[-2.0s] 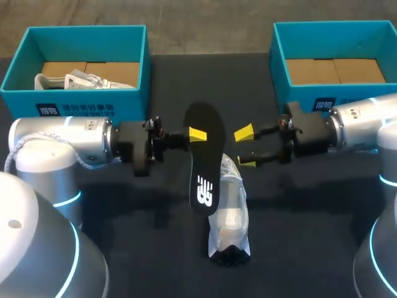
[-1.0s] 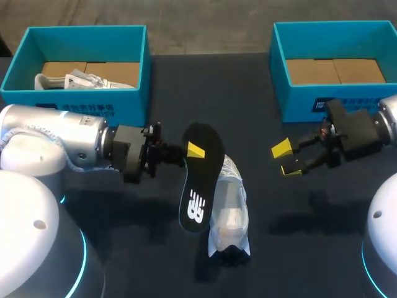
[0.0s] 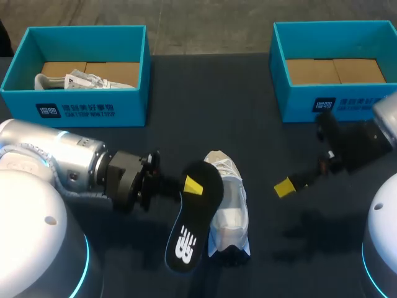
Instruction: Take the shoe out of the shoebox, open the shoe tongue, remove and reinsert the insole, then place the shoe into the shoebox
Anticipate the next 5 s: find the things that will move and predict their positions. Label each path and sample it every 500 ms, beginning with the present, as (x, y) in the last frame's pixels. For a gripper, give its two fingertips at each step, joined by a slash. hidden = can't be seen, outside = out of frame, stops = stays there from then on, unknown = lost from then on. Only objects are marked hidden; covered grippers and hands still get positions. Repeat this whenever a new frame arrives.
black insole with white logo: (195, 215) (197, 229) (198, 231) (201, 238) (202, 239) (201, 241) (204, 244) (206, 247) (208, 246) (209, 245) (210, 244)
robot's left gripper: (202, 194)/(201, 196) (205, 206)/(205, 208) (207, 208)/(206, 210) (209, 216)/(209, 218) (210, 218)/(210, 220) (210, 219)/(209, 221) (210, 225)/(210, 227) (214, 226)/(214, 228) (217, 226)/(217, 228) stops
robot's right gripper: (278, 195)/(289, 190) (280, 210)/(292, 197) (280, 213)/(292, 194) (279, 225)/(288, 196) (282, 229)/(290, 199) (282, 229)/(290, 199) (282, 229)/(290, 199) (280, 235)/(285, 200) (281, 239)/(285, 203) stops

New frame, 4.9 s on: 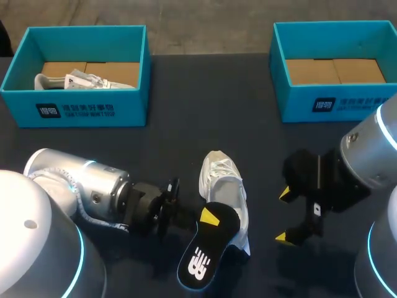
black insole with white logo: (209, 245) (216, 237) (223, 234) (225, 235) (226, 236) (227, 236) (228, 233) (227, 232) (222, 233) (219, 234) (220, 231)
robot's left gripper: (218, 225)/(217, 227) (223, 220)/(222, 223) (230, 218)/(230, 220) (232, 219)/(231, 221) (232, 220)/(231, 222) (234, 222)/(233, 224) (235, 220)/(235, 222) (235, 219)/(235, 222) (232, 221)/(231, 223) (224, 223)/(224, 225) (225, 219)/(225, 221)
robot's right gripper: (281, 240)/(284, 204) (281, 240)/(284, 204) (281, 240)/(284, 203) (277, 243)/(282, 207) (273, 247)/(278, 211) (271, 242)/(275, 209) (261, 238)/(264, 207) (255, 240)/(258, 209) stops

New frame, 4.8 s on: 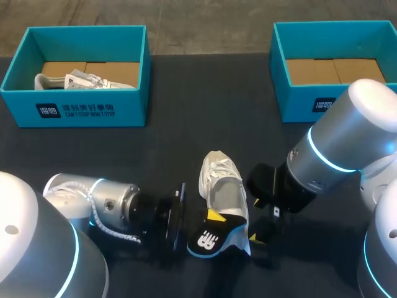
black insole with white logo: (219, 233) (221, 226) (223, 221) (227, 219) (229, 219) (229, 223) (230, 227) (230, 224) (230, 221) (224, 219) (223, 216)
robot's left gripper: (225, 222)/(224, 224) (226, 217)/(226, 219) (227, 215)/(226, 217) (229, 213)/(229, 215) (229, 212)/(229, 215) (229, 212)/(229, 215) (230, 209)/(230, 222) (233, 211)/(232, 225) (236, 215)/(236, 223) (226, 220)/(226, 223) (225, 215)/(225, 217)

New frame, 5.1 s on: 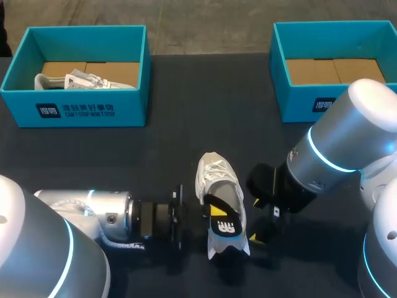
black insole with white logo: (223, 215) (223, 212) (226, 217) (227, 218) (227, 215) (227, 214) (227, 215) (227, 214) (226, 210) stops
robot's left gripper: (226, 216)/(226, 218) (226, 215)/(226, 217) (229, 217)/(229, 220) (231, 213)/(231, 227) (232, 221)/(232, 223) (230, 218)/(230, 220) (231, 220)/(231, 222) (232, 213)/(230, 228) (232, 223)/(232, 224) (230, 217)/(230, 218) (232, 214)/(232, 215)

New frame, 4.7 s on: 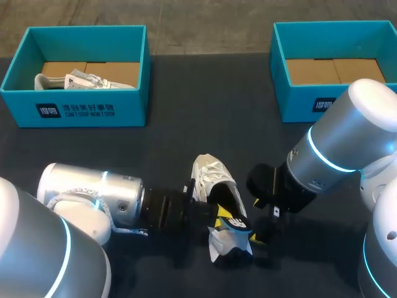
robot's left gripper: (231, 217)/(231, 219) (234, 210)/(232, 220) (236, 211)/(233, 223) (236, 219)/(235, 221) (229, 218)/(229, 219) (236, 212)/(233, 223) (239, 220)/(239, 223) (236, 216)/(235, 218) (241, 213)/(238, 223) (235, 221)/(235, 223) (241, 214)/(237, 230)

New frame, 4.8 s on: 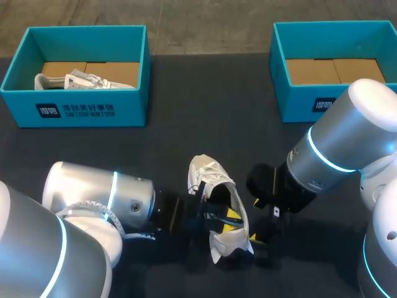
black insole with white logo: (221, 206) (217, 208) (212, 209) stops
white sneaker: (221, 209) (217, 212) (213, 214) stops
robot's left gripper: (239, 219)/(237, 225) (238, 211)/(231, 235) (229, 210)/(224, 228) (221, 211)/(215, 230) (205, 215)/(201, 224) (196, 217)/(196, 217) (200, 211)/(200, 211) (197, 216)/(197, 216) (203, 219)/(202, 219) (205, 217)/(204, 218) (211, 225)/(211, 226)
robot's right gripper: (254, 240)/(258, 209) (254, 240)/(258, 209) (254, 240)/(258, 209) (254, 240)/(258, 209) (254, 240)/(258, 209) (279, 236)/(276, 205) (310, 229)/(302, 197) (325, 229)/(315, 196) (347, 226)/(335, 193) stops

